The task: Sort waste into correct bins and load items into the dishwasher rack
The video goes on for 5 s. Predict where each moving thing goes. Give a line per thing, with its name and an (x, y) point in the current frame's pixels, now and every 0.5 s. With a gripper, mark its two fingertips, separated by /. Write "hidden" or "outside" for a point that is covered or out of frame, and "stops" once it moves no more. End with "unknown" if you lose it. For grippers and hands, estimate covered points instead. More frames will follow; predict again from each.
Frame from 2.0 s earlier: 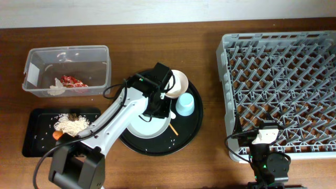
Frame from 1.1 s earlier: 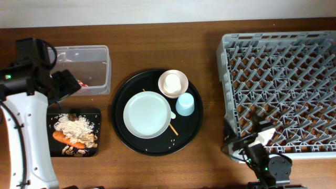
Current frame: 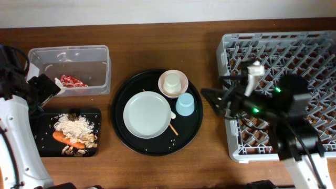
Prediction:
light blue cup: (185, 104) hidden (185, 104) (185, 104) (192, 97) (247, 80) (274, 71) stops
white cup: (172, 83) (172, 83) (172, 83) (172, 83) (172, 83) (172, 83) (172, 83) (172, 83) (172, 83) (207, 76) (266, 63)
robot's right gripper: (202, 90)/(219, 79) (175, 110)/(196, 98) (177, 103)/(198, 94) (176, 103)/(193, 96) (183, 99)/(196, 94) (288, 55)/(305, 61) (272, 45)/(295, 52) (164, 82)/(186, 74) (162, 84)/(182, 77) (166, 81)/(179, 77) (247, 23)/(265, 24)

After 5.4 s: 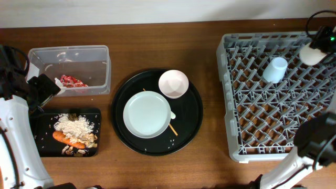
white cup: (312, 54) (296, 70) (296, 70) (296, 70) (296, 70) (296, 70) hidden hidden hidden hidden hidden
pale grey plate: (147, 114) (147, 114) (147, 114) (147, 114) (145, 114) (142, 113) (212, 63) (260, 54) (267, 55) stops
robot's right gripper: (312, 41)/(329, 47) (274, 24)/(302, 30) (167, 96)/(190, 89) (164, 114)/(174, 113) (167, 113)/(172, 113) (169, 113)/(170, 113) (230, 66)/(230, 66) (297, 56)/(297, 56) (281, 57)/(287, 57) (255, 52)/(276, 53) (261, 62)/(274, 75)

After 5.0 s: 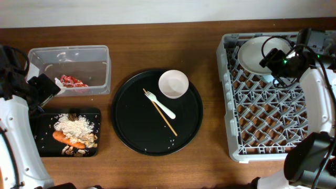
pale grey plate: (264, 55) (266, 44) (268, 40) (256, 46) (258, 50) (258, 56) (256, 65) (255, 69) stops
pink bowl: (173, 84) (173, 84) (173, 84) (173, 84) (173, 84) (173, 84) (173, 84) (173, 84) (173, 84) (174, 84) (186, 83)
robot's right gripper: (261, 62)/(274, 75) (265, 67)/(266, 67) (289, 65)/(289, 65) (279, 64)/(279, 64) (266, 72)/(266, 72) (278, 68)/(278, 68) (244, 58)/(270, 67) (175, 83)/(194, 80) (157, 93)/(171, 87) (161, 94)/(170, 90) (173, 75)/(173, 75)

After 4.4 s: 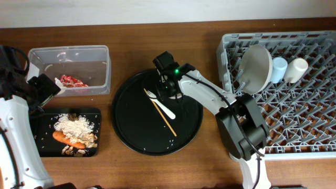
pink bowl: (173, 84) (177, 83) (224, 83) (271, 83) (304, 90) (309, 99) stops
white plastic fork: (160, 104) (160, 104) (160, 104) (160, 104) (160, 104) (160, 104) (160, 104) (160, 104) (165, 102) (169, 99) (170, 99)
robot's right gripper: (161, 93)/(172, 88) (167, 87)/(167, 87) (281, 63)/(281, 63) (302, 72)/(302, 72) (308, 81)/(307, 83) (323, 61)/outside (161, 96)/(175, 89) (160, 102)/(171, 95) (164, 103)/(167, 101) (167, 100)/(169, 99) (162, 94)/(170, 89)

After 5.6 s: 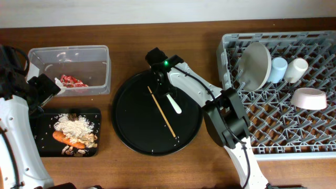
wooden chopstick: (161, 111) (161, 111) (161, 111) (164, 112) (212, 79) (237, 83) (235, 92) stops
white plastic fork: (170, 98) (161, 85) (160, 83) (160, 83) (160, 83) (160, 83) (160, 83) hidden (160, 83) hidden (178, 98)
robot's right gripper: (165, 91)/(166, 90) (184, 72)/(186, 72) (160, 114)/(165, 111) (166, 116)/(166, 116) (194, 78)/(195, 78) (236, 73)/(248, 73) (172, 72)/(193, 62) (151, 82)/(168, 68) (144, 87)/(157, 75) (146, 85)/(154, 77) (159, 81)/(167, 75)

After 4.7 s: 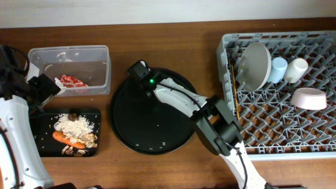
white plastic fork: hidden (178, 98) (180, 103) (180, 101) (182, 95) (188, 90) hidden hidden hidden hidden hidden
robot's right gripper: (151, 84)/(159, 76) (164, 88)/(173, 81) (176, 102)/(190, 98) (174, 97)/(188, 95) (179, 95)/(182, 95) (187, 86)/(187, 86) (236, 62)/(244, 62) (237, 83)/(257, 83) (224, 114)/(251, 111) (224, 109)/(251, 103) (240, 110)/(267, 110)

